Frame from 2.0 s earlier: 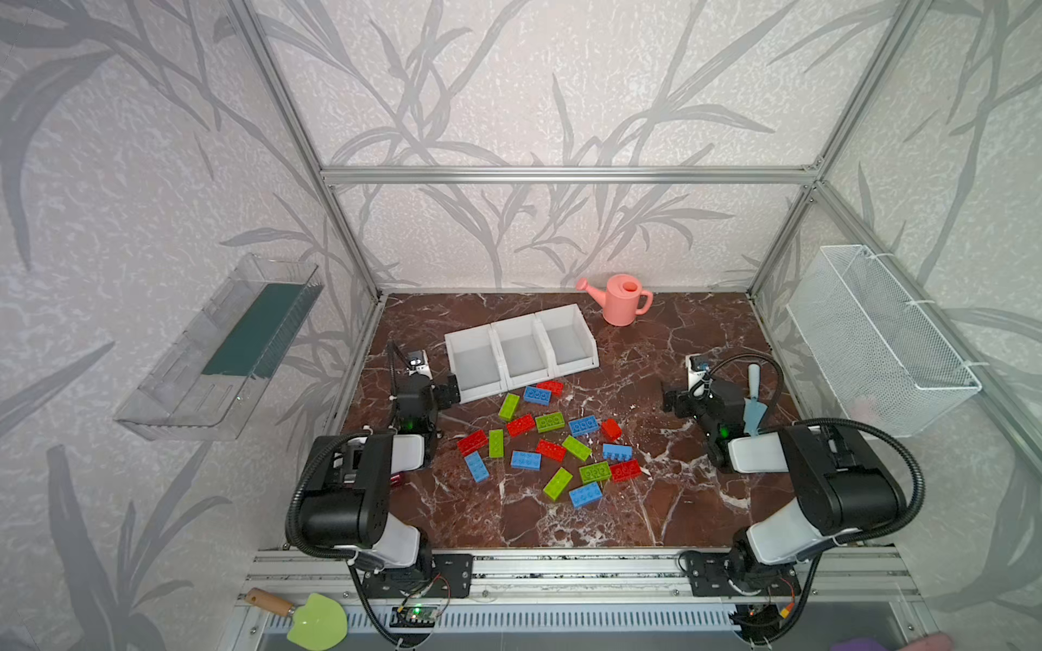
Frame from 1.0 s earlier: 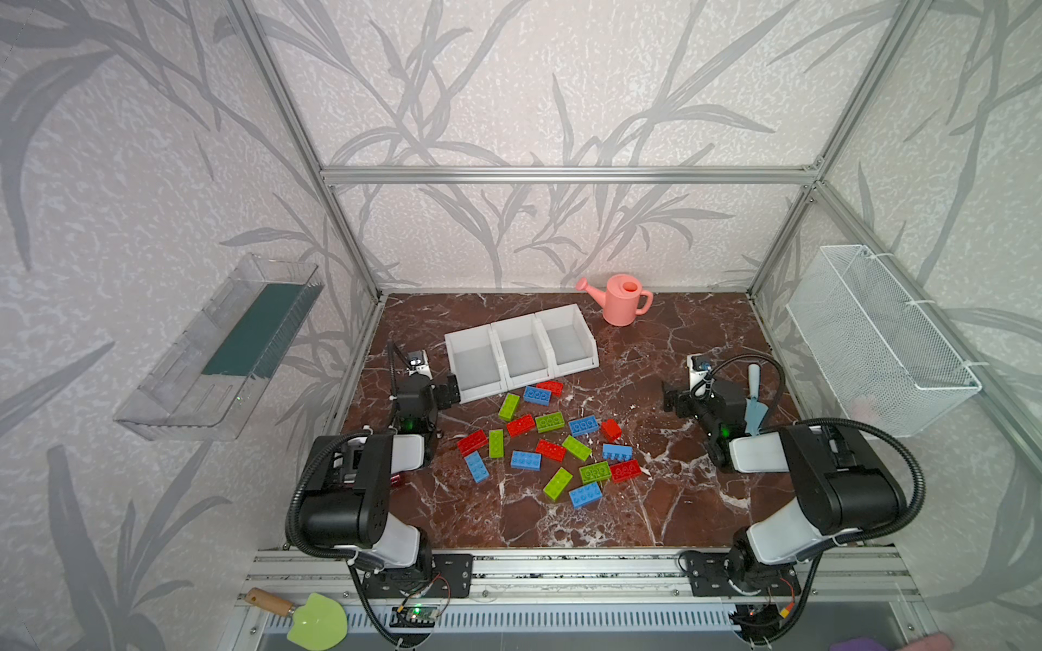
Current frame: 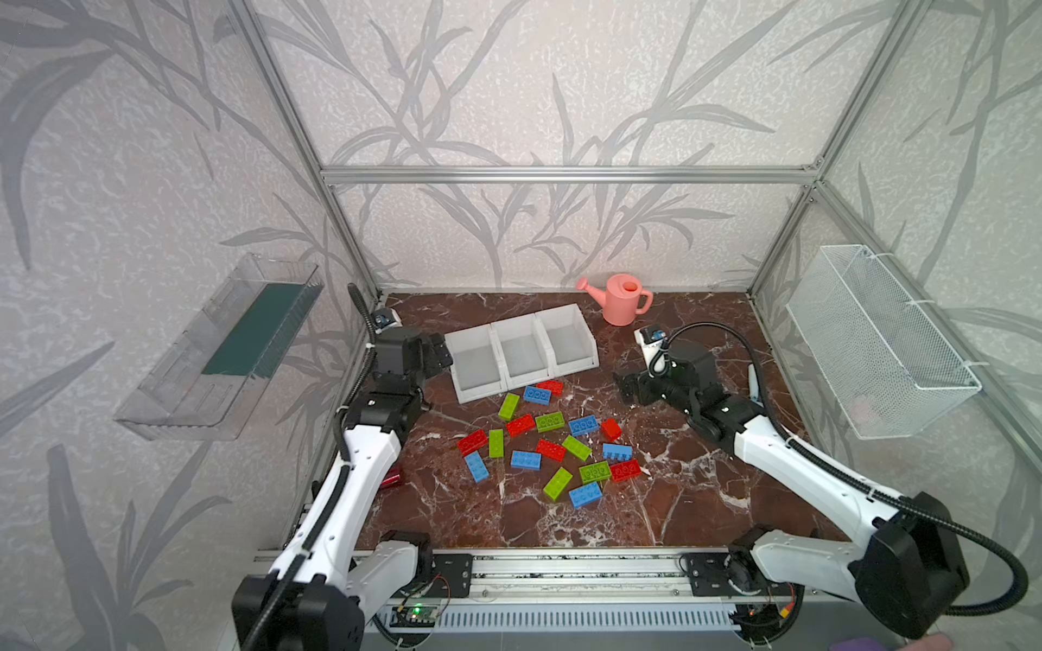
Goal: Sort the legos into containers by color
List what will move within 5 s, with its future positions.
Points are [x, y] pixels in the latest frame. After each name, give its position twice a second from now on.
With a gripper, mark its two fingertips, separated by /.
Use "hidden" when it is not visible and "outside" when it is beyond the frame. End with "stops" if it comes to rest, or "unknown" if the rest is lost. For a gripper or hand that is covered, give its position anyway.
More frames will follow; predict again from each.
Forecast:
blue lego brick: [583, 425] hidden hidden hidden hidden hidden hidden hidden [565, 355] stops
robot's left gripper: [390, 357]/[434, 339] [390, 408]/[436, 389] [402, 412]/[446, 395] [404, 412]/[448, 395] [404, 413]/[448, 396] [406, 414]/[450, 398] [414, 415]/[456, 400] [417, 416]/[459, 401] [435, 424]/[476, 414] [445, 460]/[475, 449] [458, 466]/[483, 456]
robot's right gripper: [614, 372]/[652, 357] [575, 422]/[612, 407] [569, 430]/[604, 415] [571, 430]/[595, 419] [573, 430]/[596, 419] [566, 394]/[591, 384] [556, 345]/[579, 339] [554, 338]/[580, 333] [558, 340]/[589, 334] [601, 387]/[634, 382] [608, 408]/[639, 404]

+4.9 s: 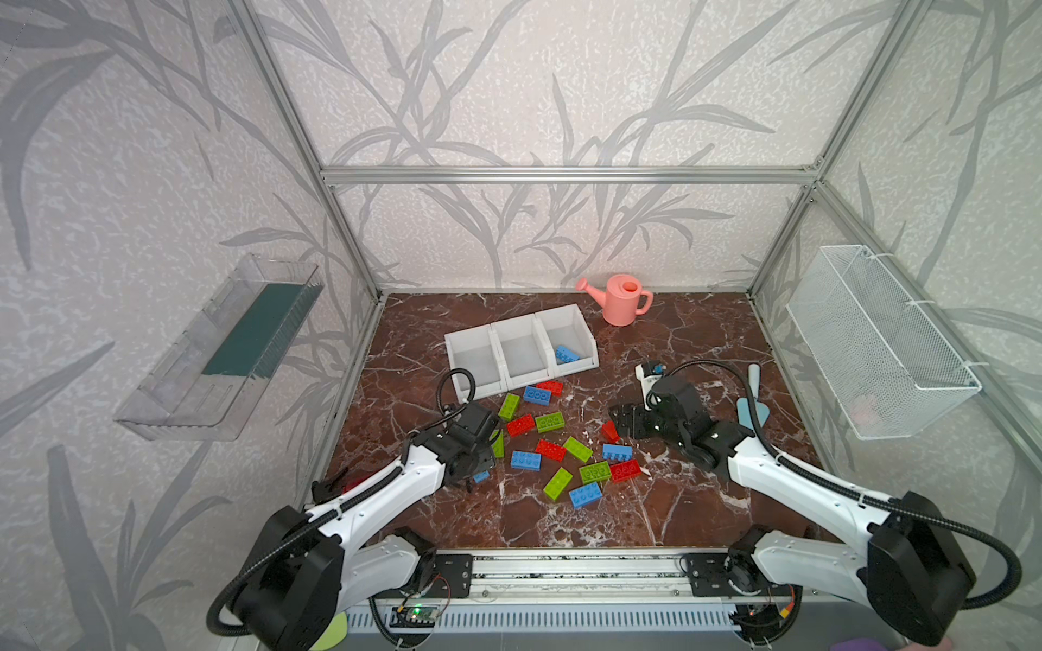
blue lego brick: [475, 465] [475, 465] [473, 463] [488, 436] [525, 383] [562, 331] [569, 338] stops
robot's left gripper: [456, 466]/[484, 455] [459, 470]/[479, 461] [462, 465]/[475, 460] [467, 422]/[479, 418] [526, 342]/[538, 339] [562, 310]/[573, 309] [559, 319]/[578, 316] [543, 317]/[577, 314] [498, 356]/[537, 351] [456, 403]/[497, 402] [441, 422]/[483, 422]
robot's right gripper: [610, 410]/[642, 406] [606, 408]/[637, 404] [606, 408]/[638, 404] [603, 411]/[634, 407] [601, 414]/[632, 409] [603, 413]/[634, 407] [602, 414]/[634, 408] [609, 418]/[648, 411] [618, 434]/[663, 436] [614, 442]/[656, 447] [597, 440]/[636, 446]

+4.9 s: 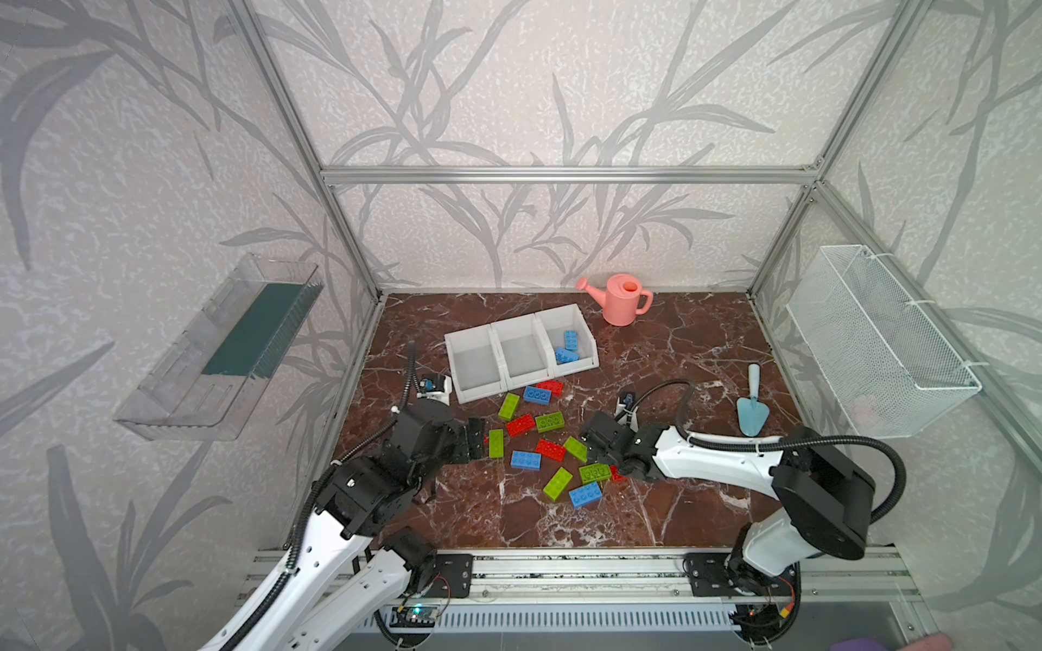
robot's left gripper: [442, 422]/[484, 422] [441, 422]/[483, 422] [441, 422]/[483, 422] [438, 421]/[480, 421] [438, 422]/[480, 421] [439, 422]/[481, 422] [440, 423]/[487, 424] [477, 436]/[518, 440] [501, 450]/[540, 458] [508, 461]/[542, 469] [515, 458]/[541, 463]
robot's right gripper: [597, 439]/[639, 445] [597, 445]/[631, 449] [594, 441]/[623, 442] [577, 391]/[606, 388] [555, 336]/[581, 333] [553, 319]/[576, 317] [551, 326]/[585, 322] [598, 370]/[636, 365] [622, 427]/[656, 422] [619, 435]/[652, 429] [617, 435]/[650, 429]

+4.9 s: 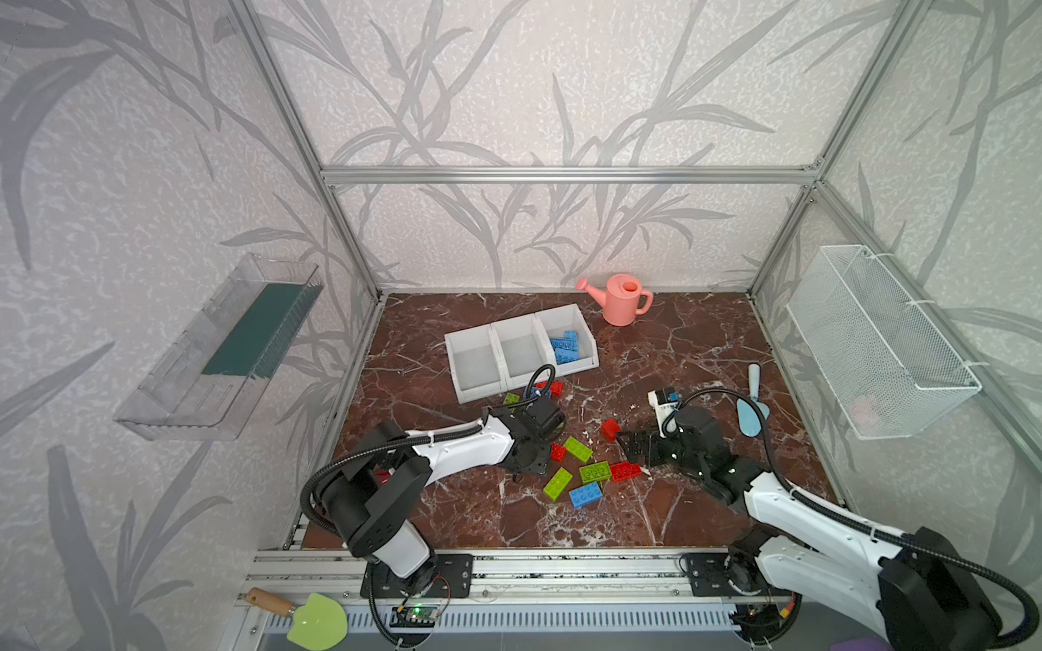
robot's left gripper: [516, 458]/[541, 464] [517, 428]/[544, 433] [532, 368]/[559, 373] [552, 331]/[576, 335] [555, 331]/[581, 335] [543, 333]/[579, 339] [507, 352]/[548, 353] [458, 384]/[502, 385] [448, 401]/[493, 403] stops
robot's right gripper: [617, 435]/[650, 429] [615, 435]/[647, 430] [616, 438]/[648, 433] [617, 438]/[648, 435] [616, 439]/[647, 435] [613, 445]/[649, 439] [595, 487]/[634, 467] [575, 502]/[613, 479] [567, 503]/[599, 483] [571, 502]/[597, 486] [563, 466]/[589, 452]

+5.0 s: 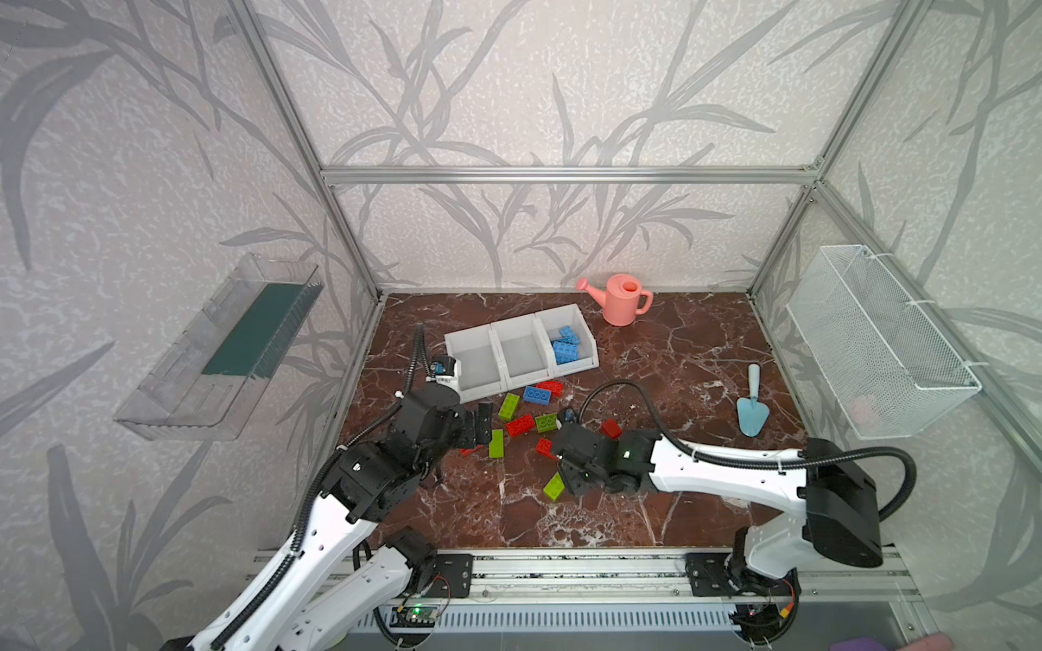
robot's left gripper: [446, 402]/[491, 406] [448, 403]/[493, 408] [449, 405]/[494, 410] [454, 406]/[498, 412] [458, 408]/[501, 415] [475, 413]/[516, 421] [506, 404]/[544, 411] [525, 394]/[560, 402] [524, 389]/[557, 397] stops
robot's right gripper: [563, 472]/[589, 457] [562, 367]/[589, 360] [551, 328]/[575, 323] [553, 319]/[577, 315] [550, 322]/[579, 317] [586, 348]/[622, 341] [616, 422]/[648, 414] [622, 440]/[652, 434] stops

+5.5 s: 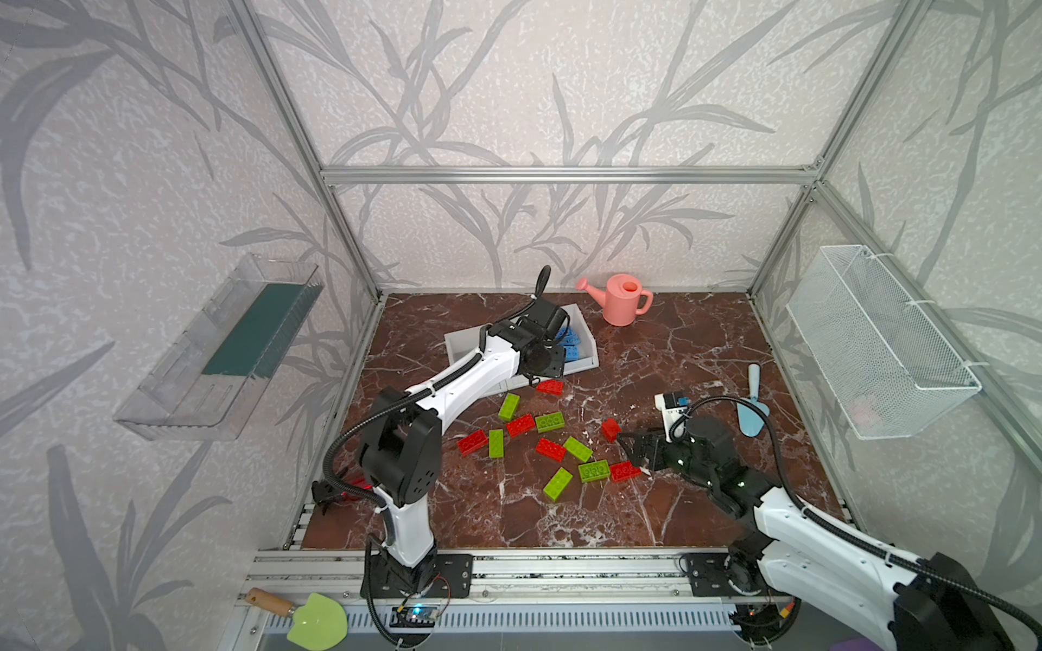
robot's left gripper: [534, 362]/[558, 366] [557, 327]/[581, 331] [554, 325]/[578, 327] [547, 330]/[580, 334] [529, 328]/[566, 332] [481, 378]/[521, 383] [461, 408]/[501, 416] stops
robot's right gripper: [617, 436]/[647, 431] [617, 437]/[646, 431] [616, 437]/[645, 432] [618, 436]/[647, 431] [626, 422]/[659, 417] [616, 424]/[652, 418] [598, 433]/[633, 421] [595, 439]/[621, 426] [601, 438]/[615, 430] [595, 428]/[606, 421] [565, 387]/[577, 381]

